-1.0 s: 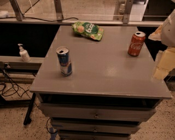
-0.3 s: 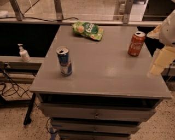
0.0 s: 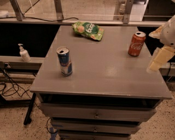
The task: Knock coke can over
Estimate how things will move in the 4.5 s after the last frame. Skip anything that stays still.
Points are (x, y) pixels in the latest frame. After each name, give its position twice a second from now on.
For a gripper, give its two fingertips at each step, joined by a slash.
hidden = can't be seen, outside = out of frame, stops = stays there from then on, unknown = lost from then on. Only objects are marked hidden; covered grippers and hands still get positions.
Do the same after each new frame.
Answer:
red Coca-Cola can: (136, 44) (136, 44) (136, 44) (136, 44) (136, 44) (133, 45) (129, 45) (115, 52) (112, 52) (110, 50)
robot gripper: (150, 71)/(150, 35) (149, 64)/(155, 33) (142, 59)/(152, 33) (135, 58)/(146, 36) (131, 57)/(142, 38) (129, 56)/(136, 37) (126, 55)/(131, 37) (124, 54)/(127, 35) (124, 55)/(125, 34) (127, 55)/(129, 34)

